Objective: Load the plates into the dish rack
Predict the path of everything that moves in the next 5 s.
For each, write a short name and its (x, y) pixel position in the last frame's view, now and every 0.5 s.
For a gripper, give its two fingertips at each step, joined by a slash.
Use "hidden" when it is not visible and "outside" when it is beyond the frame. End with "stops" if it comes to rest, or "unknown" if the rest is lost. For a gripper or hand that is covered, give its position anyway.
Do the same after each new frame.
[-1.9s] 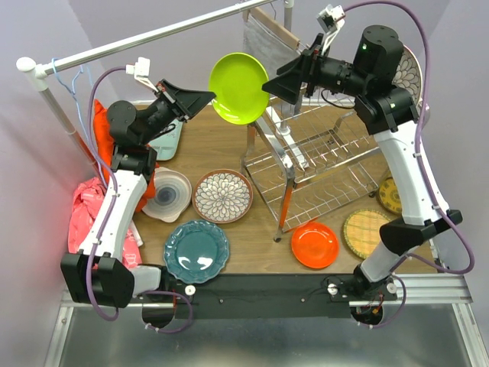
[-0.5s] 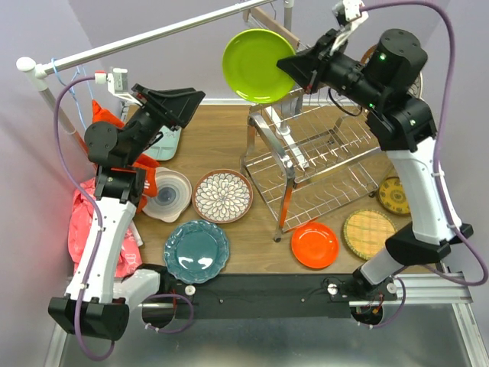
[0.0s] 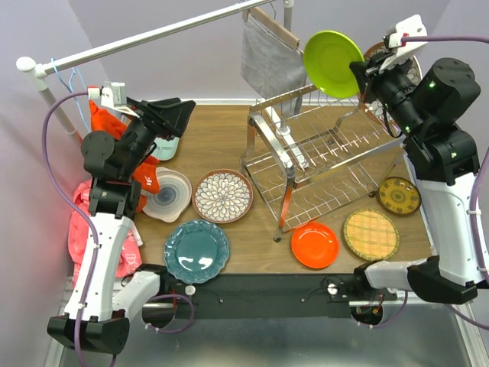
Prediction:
lime green plate: (334, 64) (366, 78) (377, 85) (374, 92) (370, 98) (373, 102) stops
robot's left gripper: (179, 97)/(193, 100) (178, 104)/(193, 106) (178, 109)/(194, 110) (178, 109)/(194, 111) (179, 111)/(194, 112) (183, 113)/(198, 114) (184, 122)/(200, 123) (184, 131)/(200, 131) (198, 147)/(214, 148) (198, 158)/(213, 160) (201, 163)/(214, 167)
robot's right gripper: (353, 60)/(354, 60) (383, 74)/(383, 74) (396, 81)/(397, 81) (392, 88)/(393, 88) (385, 95)/(388, 94) (388, 83)/(402, 78) (390, 77)/(404, 73) (374, 86)/(387, 80) (352, 95)/(366, 85) (363, 97)/(380, 87) (333, 129)/(352, 104)

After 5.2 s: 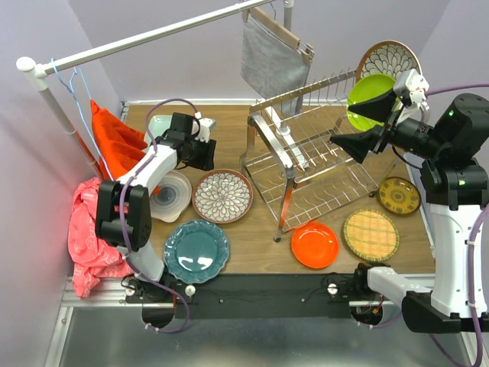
robot's left gripper: (202, 163)/(215, 167) (205, 167)/(217, 173) (207, 174)/(215, 178) (213, 176)/(217, 179) (213, 176)/(217, 179) (211, 170)/(211, 170) (211, 171)/(211, 171) (209, 171)/(215, 176) (213, 177)/(217, 182) (218, 180)/(218, 180) (210, 170)/(210, 170)

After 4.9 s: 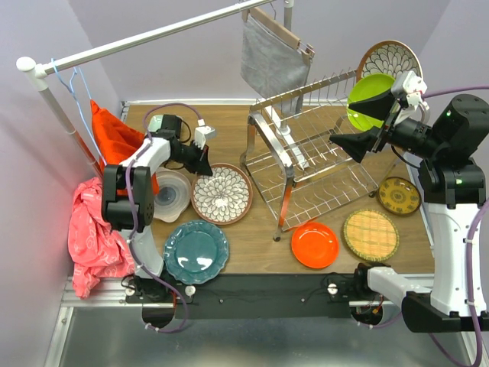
brown-rimmed floral plate: (222, 193) (212, 189) (202, 178) (206, 170) (205, 164) (201, 148) (199, 127) (203, 112) (211, 101) (225, 92) (232, 79)
robot's left gripper: (212, 173)/(212, 173) (201, 168)/(201, 168) (186, 159)/(186, 159) (186, 150)/(186, 150) (182, 145)/(182, 145) (172, 134)/(172, 134) (163, 115)/(163, 115) (164, 102)/(164, 102) (169, 91)/(169, 91) (187, 83)/(187, 83) (198, 72)/(198, 72)
robot's right gripper: (331, 134)/(349, 105) (332, 134)/(349, 104) (330, 130)/(346, 100) (329, 127)/(345, 98) (327, 125)/(342, 97) (326, 107)/(339, 82) (302, 99)/(310, 76) (278, 97)/(283, 77) (259, 99)/(264, 80) (249, 79)/(260, 69) (254, 71)/(265, 65)

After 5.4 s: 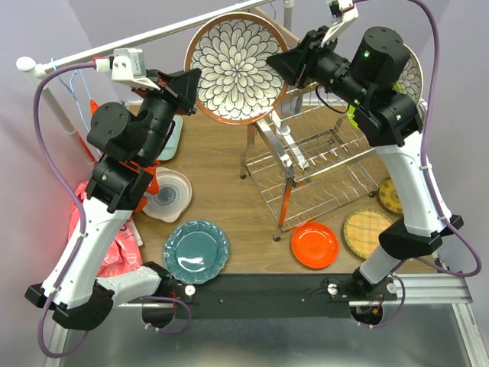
brown-rimmed floral plate: (238, 68) (236, 69) (235, 70) (235, 71) (236, 70) (247, 65) (285, 57) (346, 53) (374, 63) (378, 78) (376, 87)
robot's left gripper: (197, 67)/(197, 67) (195, 67)/(195, 67) (196, 69)/(196, 69) (195, 70)/(195, 70) (195, 70)/(195, 70) (180, 62)/(198, 61) (153, 76)/(174, 74) (169, 109)/(191, 105) (165, 117)/(186, 112) (162, 120)/(183, 115) (163, 120)/(183, 115)
robot's right gripper: (266, 57)/(271, 56) (261, 60)/(268, 57) (257, 64)/(266, 59) (255, 69)/(265, 64) (260, 66)/(261, 66) (274, 60)/(275, 60) (314, 43)/(315, 43) (382, 51)/(384, 51) (409, 70)/(411, 69) (411, 79)/(414, 78) (409, 82)/(411, 81)

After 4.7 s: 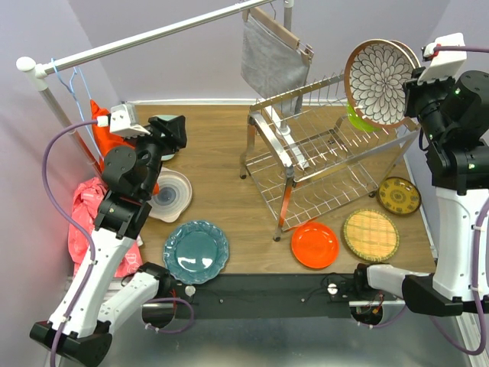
robot's right gripper: (411, 80)/(413, 80) (403, 85)/(406, 85) (404, 84)/(407, 83) (403, 81)/(405, 81) (402, 82)/(404, 81) (402, 82)/(404, 82) (403, 84)/(406, 83) (404, 84)/(406, 84) (402, 84)/(404, 83) (401, 80)/(404, 80) (394, 81)/(406, 78)

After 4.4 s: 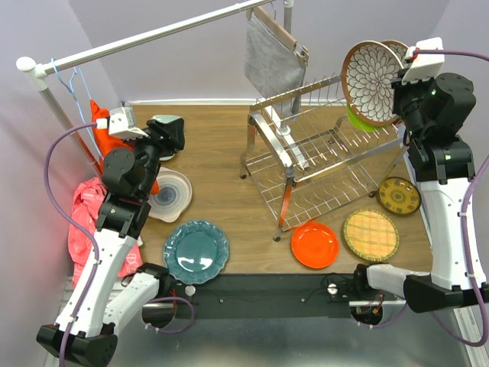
robot's left gripper: (162, 122)/(181, 118) (162, 122)/(181, 118) (162, 122)/(181, 118) (163, 122)/(183, 118) (175, 126)/(195, 123) (187, 134)/(206, 135) (207, 165)/(223, 168) (233, 201)/(245, 206) (247, 220)/(255, 225) (261, 245)/(269, 248) (274, 263)/(285, 261)
robot's right gripper: (402, 80)/(404, 80) (396, 83)/(402, 82) (396, 73)/(421, 69) (396, 66)/(429, 59) (363, 59)/(395, 41) (320, 82)/(332, 56) (319, 100)/(331, 68) (341, 92)/(370, 64) (387, 100)/(429, 93) (422, 124)/(463, 134) (414, 141)/(450, 154)

